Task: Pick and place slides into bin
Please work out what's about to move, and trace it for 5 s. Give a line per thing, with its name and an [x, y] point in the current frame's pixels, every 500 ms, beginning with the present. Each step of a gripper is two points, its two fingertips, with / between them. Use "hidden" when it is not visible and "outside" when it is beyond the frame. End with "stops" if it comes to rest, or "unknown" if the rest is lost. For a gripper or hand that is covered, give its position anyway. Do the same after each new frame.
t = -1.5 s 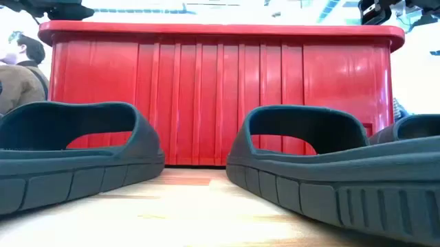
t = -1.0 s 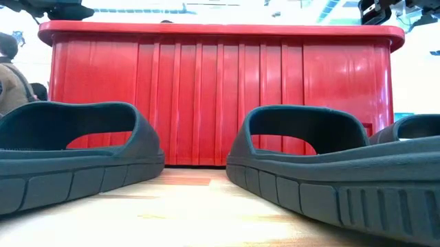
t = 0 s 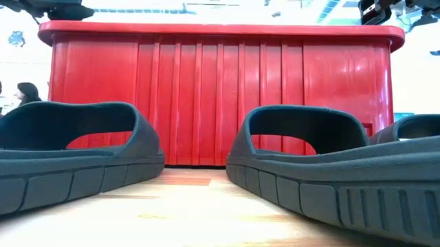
left gripper: [93, 12]/[88, 15] [87, 21]/[86, 23] [81, 30]/[84, 32] [74, 40]/[82, 40] [77, 5]/[84, 4] outside outside outside outside outside outside
right gripper: [362, 25]/[370, 26] [365, 22]/[372, 23] [368, 20]/[375, 21] [371, 17]/[377, 18] [370, 13]/[377, 14] [366, 12]/[373, 13] [358, 3]/[364, 3] outside outside outside outside

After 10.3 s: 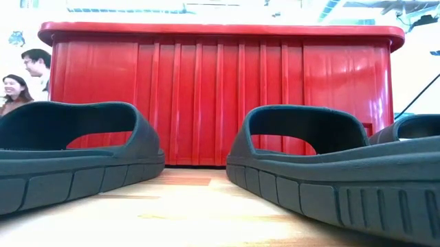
dark slide sandal: hidden hidden hidden hidden hidden hidden hidden [191, 1] [166, 14] hidden hidden
left gripper: outside outside outside outside outside outside outside outside [143, 8]/[186, 5] [150, 48]/[180, 48] [151, 57]/[179, 57]

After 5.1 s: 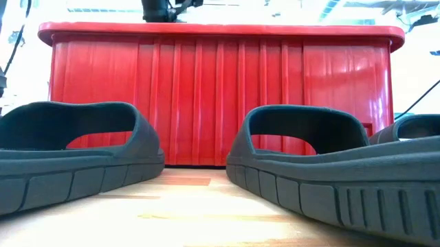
left gripper: [151, 58]/[179, 58] [153, 65]/[180, 64] [155, 73]/[180, 71] [156, 79]/[181, 78] [154, 85]/[179, 83] [153, 90]/[178, 88] [150, 91]/[177, 90] [146, 92]/[181, 90] [141, 92]/[184, 90] [140, 90]/[186, 87] [140, 85]/[186, 82]

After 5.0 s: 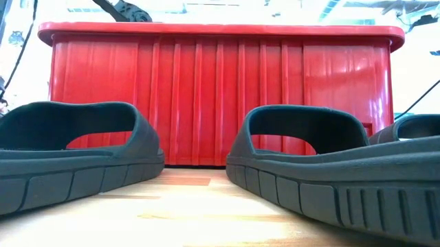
dark slide sandal: [72, 156] [72, 156] [72, 156] [72, 156] [72, 156] [72, 156] [72, 156] [72, 156] [72, 157] [73, 162] [74, 168]
left gripper: [140, 85]/[186, 82] [125, 45]/[160, 49] [110, 4]/[135, 16] outside outside outside outside outside outside outside outside

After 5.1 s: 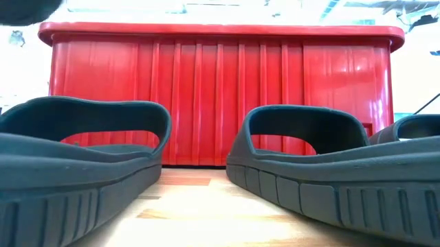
dark slide sandal: [26, 10] hidden [182, 14] hidden hidden hidden hidden hidden hidden hidden hidden
left gripper: outside outside [157, 5]/[199, 4] [179, 55]/[206, 55] [184, 74]/[210, 73] [185, 85]/[210, 83] [185, 95]/[210, 94] [181, 102]/[206, 100] [173, 104]/[199, 102] [170, 103]/[202, 101] [169, 101]/[211, 98]

